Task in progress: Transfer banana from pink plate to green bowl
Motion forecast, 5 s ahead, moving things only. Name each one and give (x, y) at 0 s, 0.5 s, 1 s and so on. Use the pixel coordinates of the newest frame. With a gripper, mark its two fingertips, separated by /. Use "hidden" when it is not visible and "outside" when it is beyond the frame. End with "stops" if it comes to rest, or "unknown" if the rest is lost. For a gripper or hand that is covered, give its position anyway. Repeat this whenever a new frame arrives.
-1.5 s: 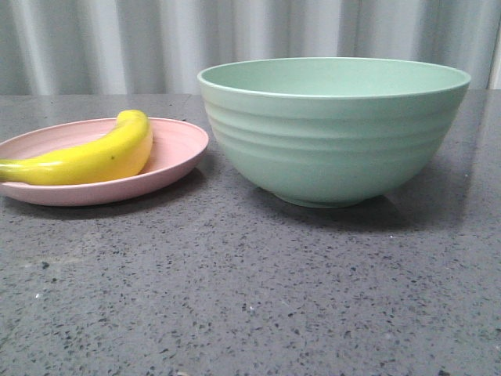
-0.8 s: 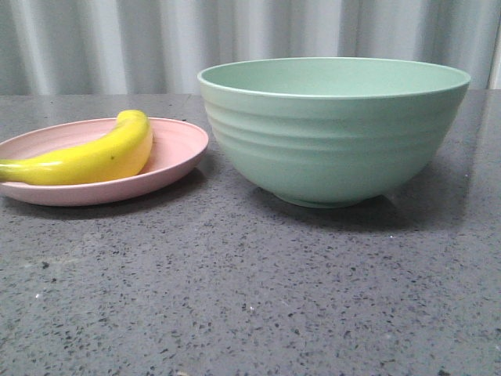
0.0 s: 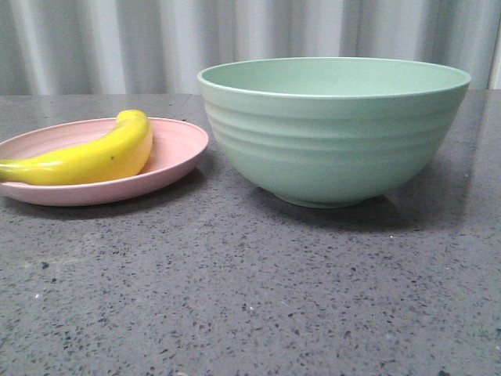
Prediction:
yellow banana: (91, 157) (91, 157) (91, 157) (91, 157) (91, 157) (91, 157) (91, 157) (91, 157) (91, 157) (92, 143) (95, 83)
left black gripper: outside outside outside outside outside outside outside (21, 46)/(5, 33) (139, 151)/(111, 132) (137, 150)/(112, 129) (142, 83)/(117, 64)

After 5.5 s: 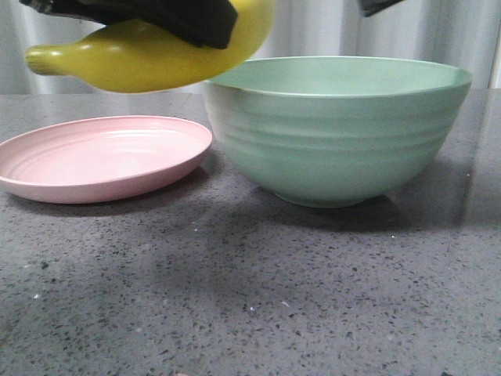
yellow banana: (163, 51) (171, 48) (174, 49) (298, 24) (352, 80) (351, 89) stops
left black gripper: (225, 46)/(196, 27) (238, 42)/(208, 23) (243, 33)/(213, 16) outside outside outside outside outside outside outside outside
right black gripper: (364, 15)/(360, 2) (284, 52)/(284, 36) (262, 41)/(255, 17) outside (369, 26)/(308, 10) outside outside outside outside outside outside

